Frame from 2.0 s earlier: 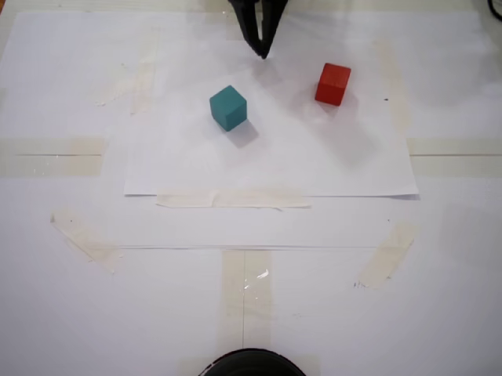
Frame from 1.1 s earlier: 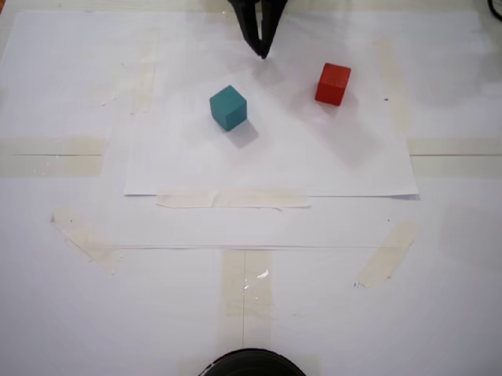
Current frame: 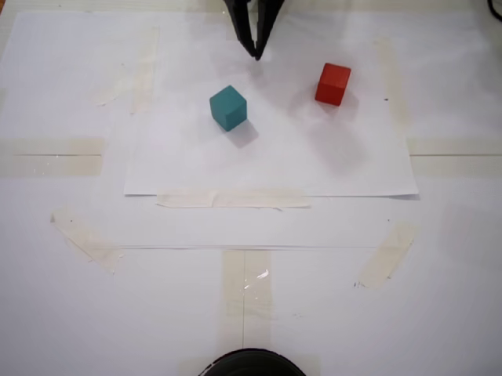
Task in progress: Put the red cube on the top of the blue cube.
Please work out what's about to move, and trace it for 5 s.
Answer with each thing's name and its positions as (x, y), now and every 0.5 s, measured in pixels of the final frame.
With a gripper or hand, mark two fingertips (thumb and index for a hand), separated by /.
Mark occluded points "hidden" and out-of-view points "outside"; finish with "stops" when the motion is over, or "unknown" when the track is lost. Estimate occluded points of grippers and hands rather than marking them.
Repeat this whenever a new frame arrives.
black robot gripper: (253, 56)/(258, 59) (251, 14)/(256, 18) outside outside (359, 19)/(364, 23) (355, 38)/(360, 41) (343, 58)/(351, 61) (324, 62)/(353, 63) (306, 68)/(362, 68) (302, 76)/(363, 79) (299, 84)/(357, 88)

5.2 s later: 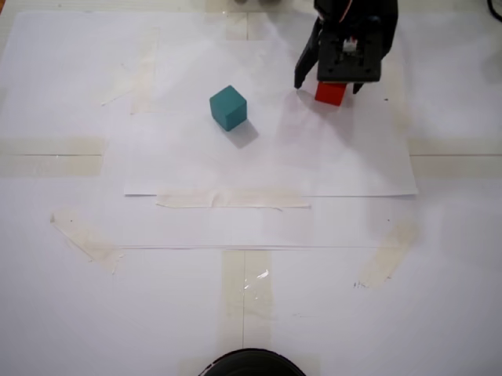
red cube: (333, 84) (333, 84) (327, 84) (330, 83) (325, 72) (319, 59) (293, 53) (280, 52) (266, 52) (253, 54) (242, 61)
black robot gripper: (297, 87)/(355, 92) (300, 92)/(355, 96) (307, 96)/(342, 99) (310, 94)/(346, 97) (307, 82)/(342, 84) (302, 67)/(336, 68) (275, 64)/(308, 60) (262, 66)/(296, 59) (248, 67)/(282, 60) (235, 70)/(269, 62) (225, 78)/(258, 68)

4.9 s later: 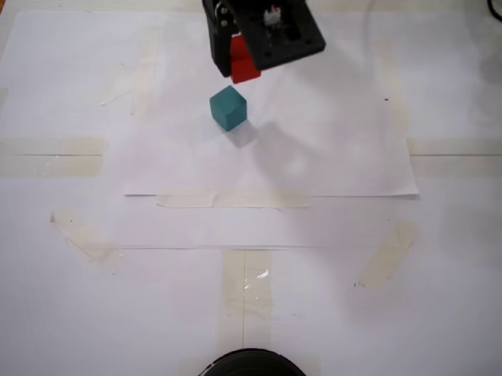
red cube: (244, 59) (235, 70) (232, 75) (230, 83) (228, 89) (227, 92) (227, 91) (226, 91) (226, 91) (226, 91) (235, 97)
teal blue cube: (228, 108) (228, 108) (228, 108) (228, 108) (228, 108) (228, 108) (228, 108) (228, 108) (228, 108) (228, 108) (243, 101)
black robot gripper: (226, 75)/(260, 67) (220, 89)/(253, 72) (219, 94)/(250, 73) (217, 101)/(247, 79) (216, 107)/(245, 85) (215, 110)/(244, 88) (206, 112)/(246, 88) (194, 115)/(249, 88) outside outside outside

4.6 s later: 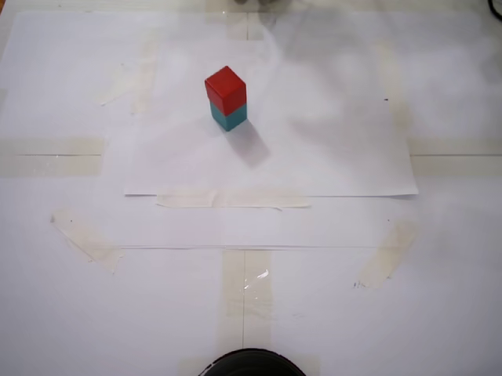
red cube: (226, 91) (237, 98) (247, 105) (255, 106) (260, 104) stops
teal blue cube: (228, 108) (246, 99) (264, 89) (297, 91) (330, 98) (330, 98) (330, 98) (330, 98) (333, 99) (337, 100) (340, 101)
black robot gripper: outside outside outside outside outside outside (277, 2)/(282, 5) (282, 8)/(287, 11) (289, 12)/(295, 15) (292, 13)/(297, 16) (283, 24)/(292, 25)
human hand: outside outside (223, 61)/(220, 89) outside outside outside outside (370, 6)/(373, 25) (334, 34)/(334, 56) (318, 39)/(322, 66) (330, 22)/(340, 52)

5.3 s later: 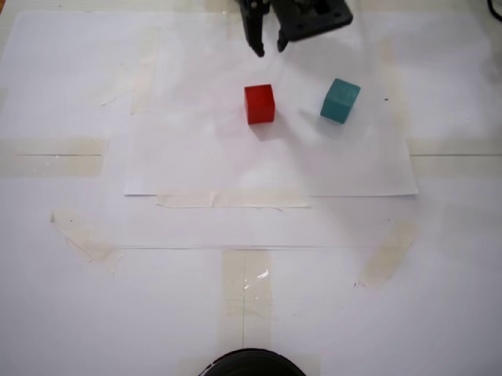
red cube: (260, 104) (260, 104) (260, 104) (260, 104) (262, 103) (265, 98) (294, 79) (343, 62) (351, 59) (351, 67) (348, 77)
black robot gripper: (261, 56)/(280, 51) (224, 85)/(280, 75) (224, 109)/(281, 100) (235, 110)/(279, 103) (244, 110)/(278, 104) (248, 103)/(282, 96) (275, 89)/(308, 75) (322, 77)/(351, 57) (335, 76)/(355, 52) (336, 85)/(355, 61) (333, 94)/(352, 70)

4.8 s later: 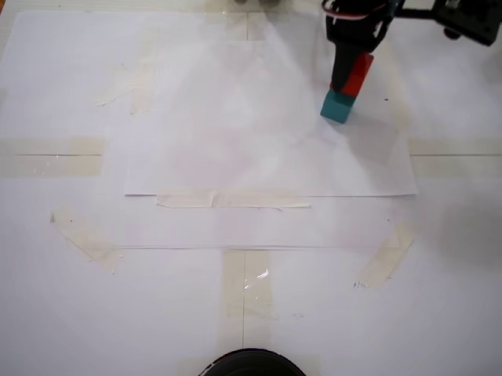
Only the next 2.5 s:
red cube: (351, 73) (344, 82) (346, 85) stops
black robot gripper: (336, 90)/(355, 67) (328, 99)/(348, 75) (330, 103)/(351, 78) (325, 107)/(353, 79) (320, 110)/(356, 74) (325, 109)/(361, 70)

